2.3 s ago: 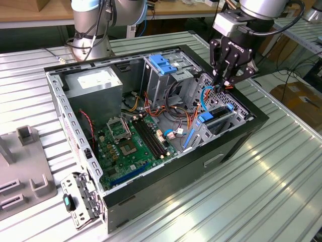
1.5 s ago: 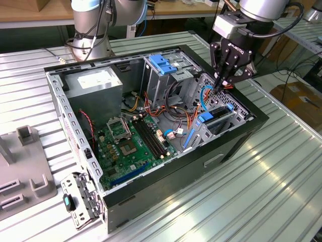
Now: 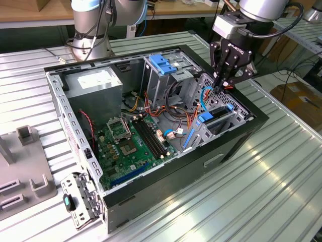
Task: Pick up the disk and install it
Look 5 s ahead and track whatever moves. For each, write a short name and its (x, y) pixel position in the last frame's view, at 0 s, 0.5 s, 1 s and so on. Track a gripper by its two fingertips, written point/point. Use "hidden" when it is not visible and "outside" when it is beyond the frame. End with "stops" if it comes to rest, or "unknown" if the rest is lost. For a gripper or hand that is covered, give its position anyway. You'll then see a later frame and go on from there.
gripper: (217, 87)/(220, 90) (215, 88)/(219, 91) (216, 88)/(219, 91) (216, 89)/(218, 90) (217, 90)/(219, 91) (219, 93)/(221, 94) (219, 96)/(221, 97) (219, 100)/(221, 101) stops

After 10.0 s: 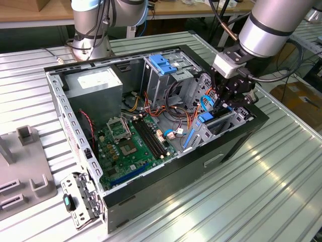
gripper: (218, 107)/(219, 108) (218, 107)/(219, 108) (217, 106)/(220, 109) (215, 104)/(222, 111) (216, 102)/(223, 110) (217, 99)/(224, 106) (218, 97)/(226, 104) (221, 96)/(229, 103) stops

